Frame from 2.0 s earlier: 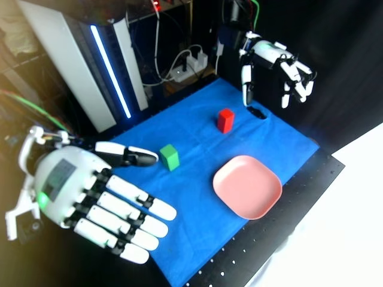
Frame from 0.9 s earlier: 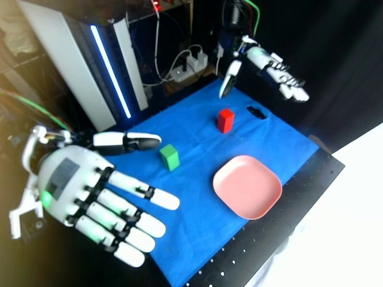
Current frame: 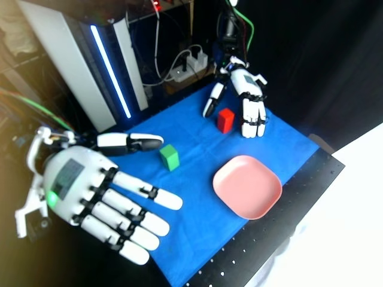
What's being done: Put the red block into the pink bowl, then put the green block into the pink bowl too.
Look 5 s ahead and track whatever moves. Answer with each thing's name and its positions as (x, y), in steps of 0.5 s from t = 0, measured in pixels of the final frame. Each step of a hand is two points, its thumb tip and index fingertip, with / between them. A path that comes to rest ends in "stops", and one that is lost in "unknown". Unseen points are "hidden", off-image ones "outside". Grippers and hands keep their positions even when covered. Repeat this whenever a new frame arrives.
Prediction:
red block: (226, 121) (226, 121) (224, 121) (232, 119) (241, 117) (252, 118) (264, 124) (274, 133) (274, 149) (271, 161) (269, 167)
left robot hand: (162, 142)/(181, 204) (164, 142)/(182, 205) (164, 142)/(183, 205) (165, 142)/(183, 205) (165, 143)/(184, 205) (166, 143)/(185, 205) (168, 142)/(188, 204) (170, 140)/(192, 202) (173, 136)/(199, 196) (175, 134)/(203, 191) (176, 133)/(205, 190)
right robot hand: (205, 116)/(247, 136) (216, 119)/(240, 133) (219, 119)/(232, 129) (227, 117)/(237, 127) (236, 114)/(246, 126) (246, 115)/(257, 128) (257, 118)/(270, 135) (266, 125)/(280, 145) (266, 142)/(280, 164) (263, 154)/(277, 177) (261, 161)/(274, 183)

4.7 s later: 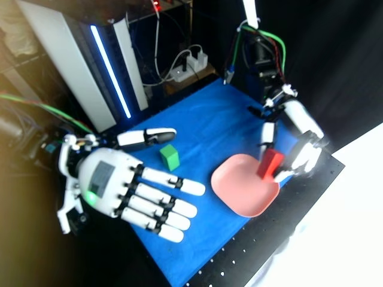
red block: (270, 165) (269, 169) (268, 171) (267, 174) (262, 184) (252, 182) (245, 181) stops
left robot hand: (176, 133)/(204, 190) (176, 133)/(205, 189) (176, 133)/(205, 189) (176, 133)/(205, 188) (176, 132)/(205, 187) (171, 131)/(199, 186) (167, 132)/(193, 186) (164, 139)/(189, 186) (160, 145)/(185, 187) (163, 155)/(180, 181) (166, 149)/(186, 173)
right robot hand: (262, 158)/(275, 181) (261, 162)/(274, 184) (260, 166)/(272, 186) (257, 168)/(274, 187) (252, 165)/(284, 185) (258, 139)/(282, 140) (261, 122)/(280, 111) (259, 119)/(278, 109) (257, 115)/(275, 106) stops

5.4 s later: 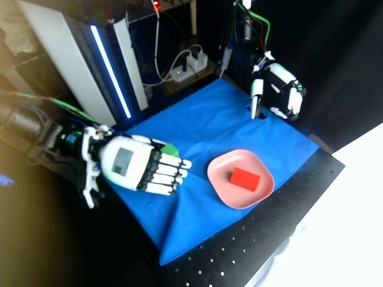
red block: (245, 179) (244, 179) (245, 180) (245, 181) (245, 181) (245, 181) (245, 181) (245, 181) (245, 181) (246, 181) (258, 182)
green block: (170, 155) (168, 154) (167, 157) (176, 161) (188, 175) (202, 188) (220, 197) (233, 196) (237, 206) (244, 199) (250, 189)
pink bowl: (241, 179) (240, 179) (241, 180) (241, 181) (241, 181) (241, 181) (241, 181) (241, 181) (241, 181) (241, 182) (250, 179)
left robot hand: (169, 148)/(190, 165) (163, 149)/(185, 160) (160, 152)/(183, 164) (168, 156)/(194, 168) (180, 172)/(208, 184) (193, 183)/(223, 197) (211, 190)/(242, 206) (223, 190)/(253, 207) (227, 199)/(257, 218) (234, 192)/(265, 209) (240, 181)/(271, 197)
right robot hand: (253, 118)/(271, 109) (251, 118)/(269, 109) (250, 119)/(267, 110) (249, 119)/(266, 110) (244, 119)/(261, 110) (238, 118)/(254, 110) (234, 117)/(250, 109) (233, 117)/(250, 109) (231, 117)/(247, 109) (228, 117)/(244, 109) (226, 117)/(242, 109)

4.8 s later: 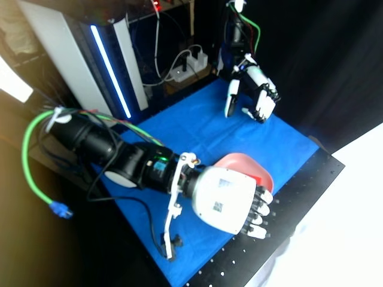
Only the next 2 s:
red block: (247, 182) (267, 182) (272, 181) stops
green block: (248, 193) (251, 185) (256, 181) (259, 179) hidden
pink bowl: (241, 182) (258, 177) (263, 179) stops
left robot hand: (239, 185)/(270, 200) (242, 177)/(274, 193) (247, 156)/(299, 185) (247, 140)/(310, 175) (239, 127)/(305, 160)
right robot hand: (227, 117)/(243, 109) (226, 117)/(242, 109) (226, 116)/(242, 108) (227, 116)/(243, 108) (234, 114)/(251, 108)

